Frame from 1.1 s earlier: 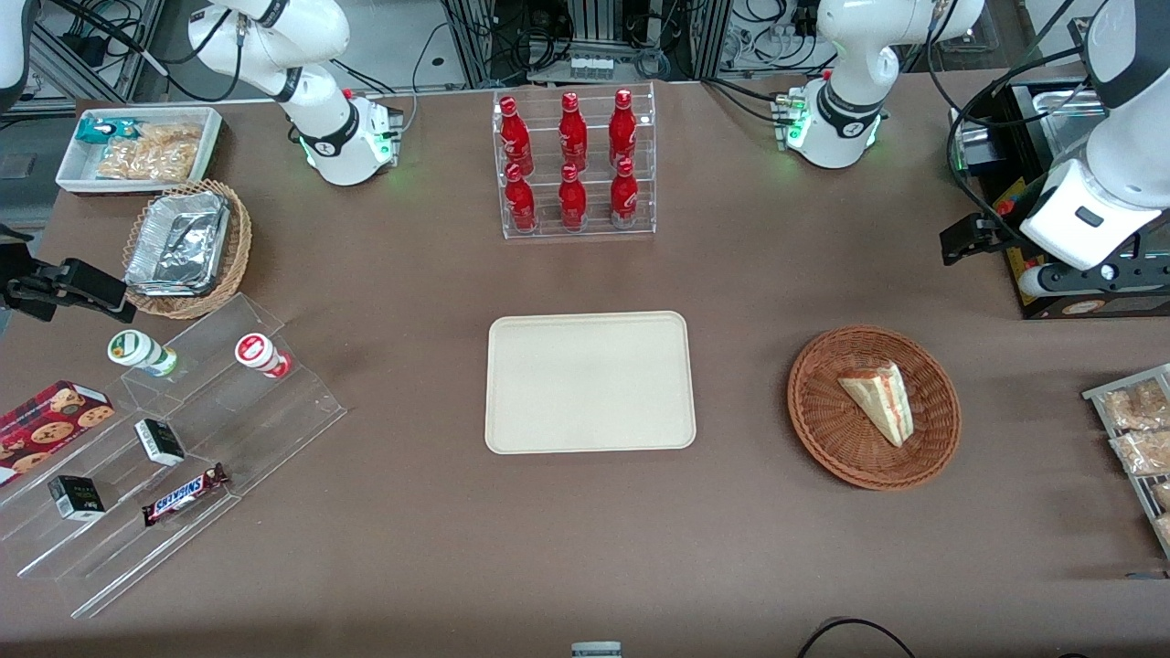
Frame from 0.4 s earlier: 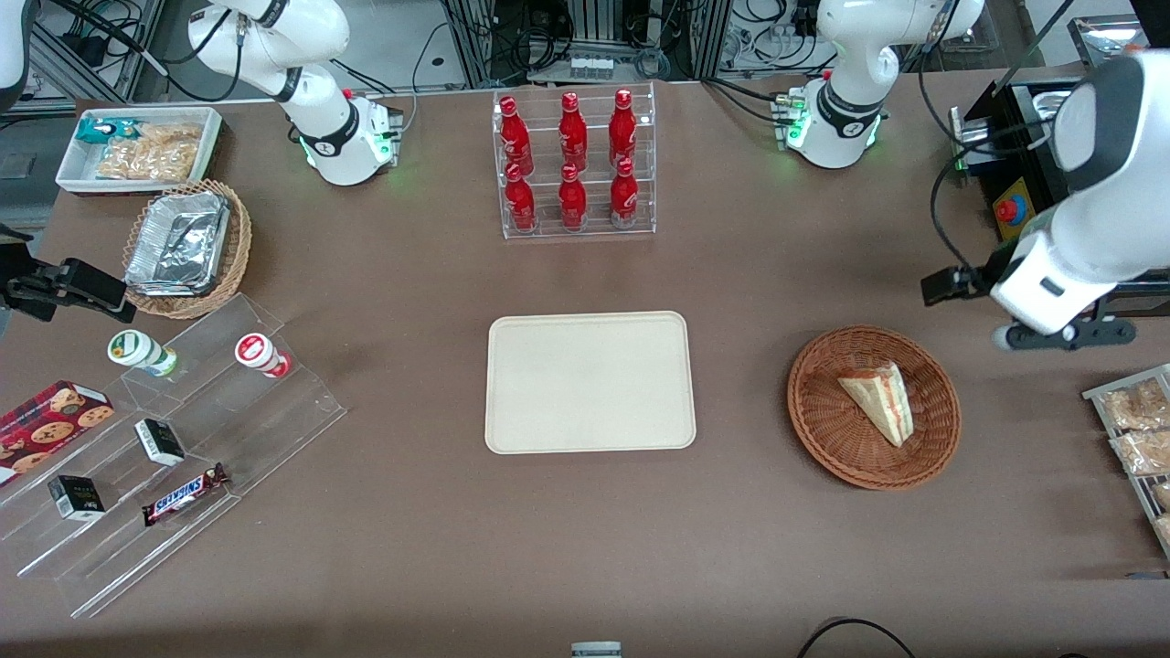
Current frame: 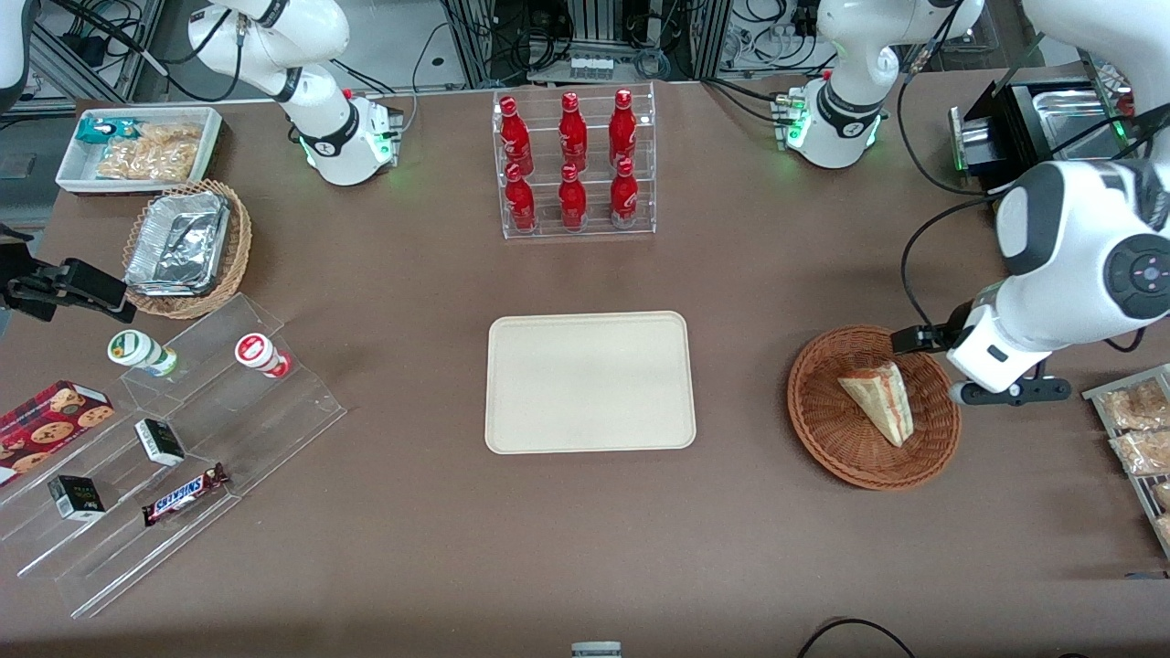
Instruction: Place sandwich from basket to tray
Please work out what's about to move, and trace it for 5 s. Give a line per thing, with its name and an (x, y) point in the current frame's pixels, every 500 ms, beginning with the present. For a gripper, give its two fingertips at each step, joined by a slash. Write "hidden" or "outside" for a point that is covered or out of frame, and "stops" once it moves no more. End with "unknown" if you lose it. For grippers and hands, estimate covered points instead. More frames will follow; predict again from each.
triangular sandwich: (879, 400) (879, 400) (879, 400) (879, 400) (879, 399) (786, 387) (678, 386) (606, 379) (588, 373) stops
gripper: (899, 350)/(958, 346) (873, 371)/(924, 360) (865, 398)/(903, 371) (861, 393)/(886, 375) (877, 380)/(885, 377) (789, 356)/(797, 355) (673, 358)/(681, 357) (601, 355)/(608, 354) (578, 352)/(599, 350) (594, 354)/(646, 349) (695, 353)/(752, 343)

